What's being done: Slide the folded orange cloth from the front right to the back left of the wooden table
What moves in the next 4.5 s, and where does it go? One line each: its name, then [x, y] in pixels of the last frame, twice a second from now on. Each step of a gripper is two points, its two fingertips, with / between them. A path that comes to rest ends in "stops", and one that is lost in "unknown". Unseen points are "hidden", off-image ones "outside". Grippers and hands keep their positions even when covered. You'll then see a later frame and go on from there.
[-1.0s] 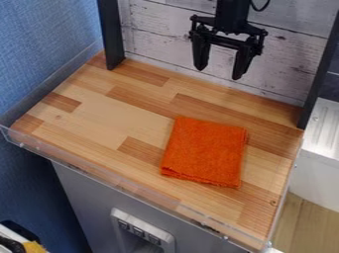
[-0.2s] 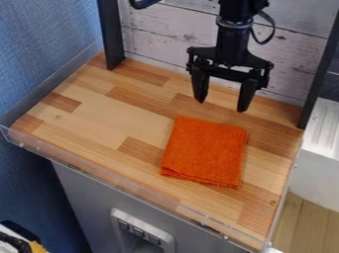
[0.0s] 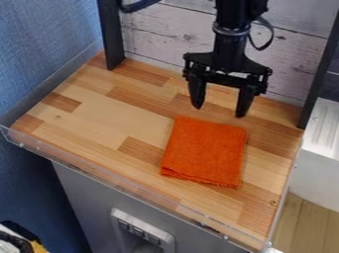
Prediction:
folded orange cloth: [205, 151] [205, 151] [205, 151] [205, 151] [205, 151] [192, 131] [179, 112] [168, 100] [159, 98] [144, 90]
black robot gripper: [198, 108]/[240, 117] [198, 123]/[232, 129] [209, 136]/[218, 137] [212, 150]/[220, 151] [215, 157]/[222, 158] [200, 137]/[207, 138] [186, 117]/[192, 118] [174, 105]/[180, 106] [164, 104]/[170, 105] [146, 79]/[165, 85]

